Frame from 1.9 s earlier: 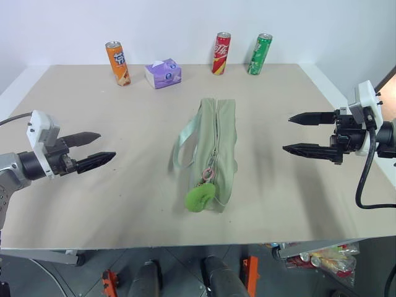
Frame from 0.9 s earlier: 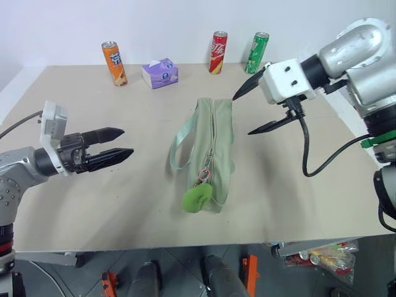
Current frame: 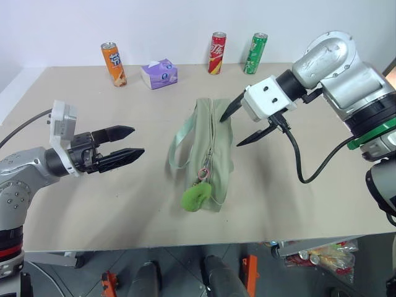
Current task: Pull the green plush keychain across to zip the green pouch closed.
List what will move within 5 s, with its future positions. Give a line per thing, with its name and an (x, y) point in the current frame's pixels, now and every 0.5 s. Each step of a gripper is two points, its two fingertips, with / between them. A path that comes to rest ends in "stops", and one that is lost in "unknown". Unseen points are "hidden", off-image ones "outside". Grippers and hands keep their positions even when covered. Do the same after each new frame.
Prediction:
green zippered pouch: (210, 153) (209, 152) (205, 139) (216, 130) (236, 116) (218, 124) (210, 131) stops
green plush keychain: (197, 197) (198, 191) (163, 143) (160, 119) (181, 104) (164, 106) (157, 112) stops
left gripper: (135, 129)/(145, 150) (136, 129)/(146, 150) (138, 130)/(150, 150) (144, 129)/(155, 149) (145, 132)/(157, 150) (148, 130)/(158, 148) (146, 129)/(157, 147) (143, 127)/(154, 145) (136, 127)/(147, 143) stops
right gripper: (220, 121)/(236, 146) (222, 130)/(230, 137) (222, 112)/(222, 117) (227, 102)/(226, 106) (240, 93)/(239, 97) (222, 112)/(221, 116) (207, 128)/(207, 131) (225, 110)/(224, 126) (256, 105)/(253, 123) (262, 113)/(256, 128) (266, 119)/(260, 131)

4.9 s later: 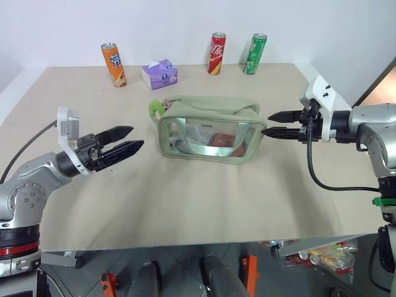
green zippered pouch: (210, 130) (210, 130) (208, 132) (205, 134) (205, 134) (205, 134) (205, 134) (205, 134) (206, 135) stops
green plush keychain: (157, 112) (157, 112) (156, 112) (153, 113) (153, 113) (155, 111) (157, 111) (156, 108) (156, 99) (188, 98) (212, 99)
left gripper: (134, 127)/(144, 142) (133, 130)/(143, 143) (121, 130)/(131, 139) (124, 121)/(137, 125) (137, 114)/(148, 117) (147, 114)/(154, 117) (153, 114)/(157, 116) (153, 112)/(155, 114) (153, 98)/(154, 101) (185, 94)/(186, 98) (212, 90)/(213, 94)
right gripper: (267, 118)/(261, 132) (261, 123)/(257, 129) (255, 128)/(251, 133) (251, 132)/(247, 136) stops

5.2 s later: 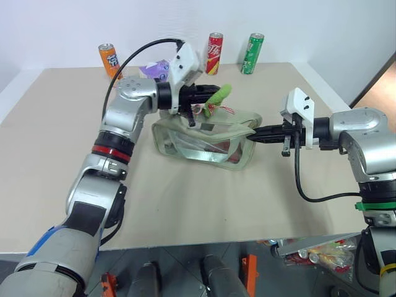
green zippered pouch: (207, 137) (213, 135) (217, 134) (216, 132) (209, 132) (208, 134) (206, 133) stops
green plush keychain: (217, 100) (244, 104) (251, 102) (236, 94) (207, 85) (216, 98) (215, 105) (213, 106) stops
left gripper: (220, 88)/(220, 92) (249, 92)/(249, 96) (256, 90)/(256, 93) (238, 84)/(238, 88) (203, 77)/(203, 81) (203, 78)/(209, 92) (179, 70)/(189, 95) (137, 69)/(146, 95) (131, 120)/(137, 138) (151, 117)/(160, 137) (154, 114)/(160, 129)
right gripper: (250, 133)/(246, 137) (249, 135)/(246, 139) (250, 135)/(246, 140) (248, 135)/(244, 140) (247, 135)/(243, 139) (246, 135)/(242, 139) (245, 135)/(241, 139) stops

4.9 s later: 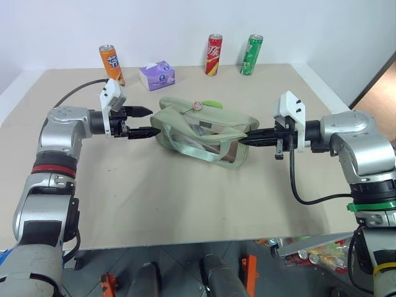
green zippered pouch: (204, 132) (204, 132) (202, 136) (201, 137) (208, 143) (212, 148) (214, 149) (213, 150) (212, 153) stops
green plush keychain: (211, 107) (211, 107) (207, 109) (207, 110) (208, 114) (206, 119) (206, 120) (205, 122) (205, 128) (204, 134) (202, 127)
left gripper: (153, 112)/(161, 131) (157, 120)/(157, 123) (154, 127)/(155, 130) (154, 131)/(155, 133) (159, 135)/(159, 137) stops
right gripper: (242, 136)/(238, 140) (242, 136)/(238, 140) (245, 135)/(241, 139) (246, 133)/(242, 138) (251, 124)/(248, 141) (292, 58)/(284, 82) (267, 64)/(255, 91) (235, 92)/(233, 116) (218, 107)/(222, 128) (202, 119)/(210, 137) (203, 119)/(205, 126)

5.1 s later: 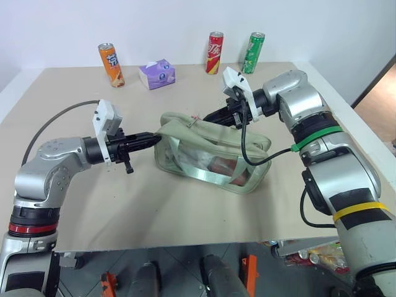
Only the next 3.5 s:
green zippered pouch: (212, 153) (212, 152) (218, 145) (218, 147) (218, 148) stops
green plush keychain: (202, 125) (205, 108) (235, 81) (261, 120) (279, 160) (277, 177) (268, 175) (264, 174)
left gripper: (161, 136)/(161, 139) (161, 135)/(162, 137) (166, 134)/(166, 137) (166, 136)/(167, 138) (166, 137)/(167, 140) (165, 136)/(167, 140) (160, 132)/(166, 141) (156, 128)/(165, 141)
right gripper: (203, 119)/(204, 123) (214, 105)/(212, 111) (247, 77)/(245, 84) (271, 118)/(268, 124) (285, 158)/(282, 163) (286, 167)/(282, 176) (290, 145)/(284, 162) (291, 135)/(285, 155)

